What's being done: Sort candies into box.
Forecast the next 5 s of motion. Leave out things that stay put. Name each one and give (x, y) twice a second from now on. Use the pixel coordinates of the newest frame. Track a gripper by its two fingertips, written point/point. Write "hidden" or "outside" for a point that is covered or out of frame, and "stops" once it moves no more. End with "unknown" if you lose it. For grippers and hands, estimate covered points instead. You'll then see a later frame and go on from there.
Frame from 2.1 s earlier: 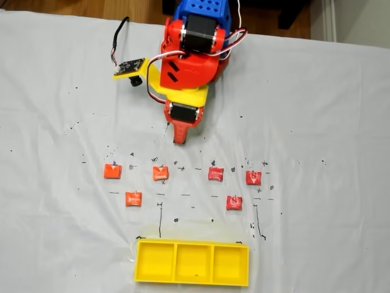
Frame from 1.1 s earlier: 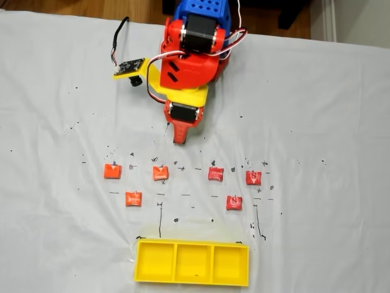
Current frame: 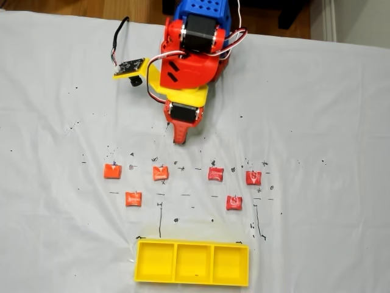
gripper: (192, 141)/(192, 141) (195, 144)/(195, 144) (213, 140)/(213, 140) (242, 152)/(242, 152) (273, 167)/(273, 167) (286, 173)/(286, 173) (284, 180)/(251, 188) (286, 191)/(244, 201) (288, 189)/(245, 201) (282, 189)/(241, 200) (285, 195)/(271, 198)

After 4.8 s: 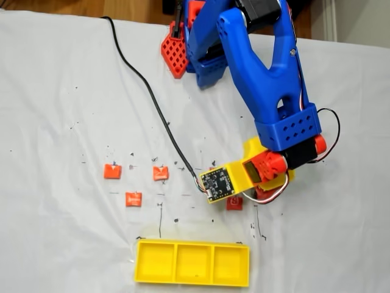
red wrapped candy: hidden hidden (242, 227) (225, 265) hidden hidden (222, 266) stops
gripper: (282, 191)/(244, 200) (281, 188)/(270, 191) (269, 233)/(255, 235) (249, 279)/(235, 279) (256, 279)/(243, 279) (257, 278)/(244, 278) (255, 270)/(208, 271) (254, 264)/(235, 265) (256, 234)/(256, 234) (258, 217)/(224, 221) (260, 213)/(219, 219)

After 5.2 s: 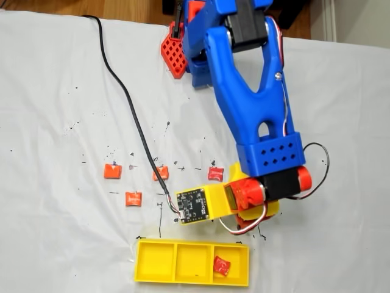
gripper: (264, 219)/(223, 224) (262, 223)/(225, 228) (262, 224)/(252, 225) (246, 250)/(235, 250) (221, 281)/(210, 281) (220, 288)/(209, 288) (219, 287)/(209, 287) (219, 286)/(186, 287) (219, 279)/(178, 280) (219, 262)/(219, 262) (221, 196)/(221, 196)

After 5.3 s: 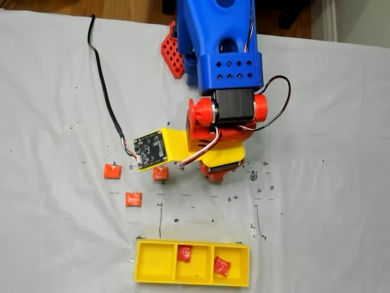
gripper: (229, 177)/(212, 180) (236, 187)/(198, 194) (239, 190)/(203, 197) (240, 195)/(216, 200) (234, 198)/(222, 200) (202, 228)/(188, 228) (180, 259)/(166, 258) (177, 281)/(164, 280) (177, 281)/(164, 280) (178, 279)/(146, 277) (178, 274)/(135, 272)

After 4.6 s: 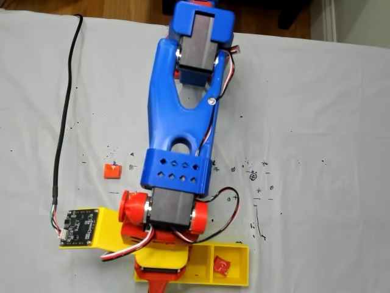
orange wrapped candy: hidden hidden hidden hidden hidden hidden hidden hidden (195, 222) (214, 251) (224, 262)
gripper: (178, 278)/(133, 274) (178, 275)/(148, 273) (173, 251)/(173, 251) (164, 198)/(149, 200) (164, 187)/(126, 194) (170, 194)/(130, 202) (170, 200)/(143, 206) (174, 204)/(163, 206) (213, 230)/(200, 230) (242, 264)/(228, 264) (246, 277)/(232, 277)

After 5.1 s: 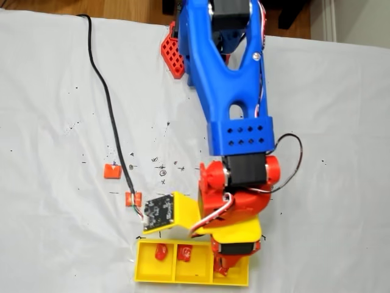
orange wrapped candy: (133, 199) (133, 199) (133, 199) (133, 199) (133, 199) hidden hidden hidden hidden hidden (163, 236)
gripper: (248, 277)/(234, 277) (252, 281)/(238, 281) (252, 281)/(204, 283) (237, 264)/(236, 264) (179, 227)/(179, 227) (135, 213)/(128, 214) (137, 215)/(102, 222) (142, 222)/(107, 230) (143, 226)/(124, 230) (155, 236)/(143, 238) (198, 254)/(185, 255)

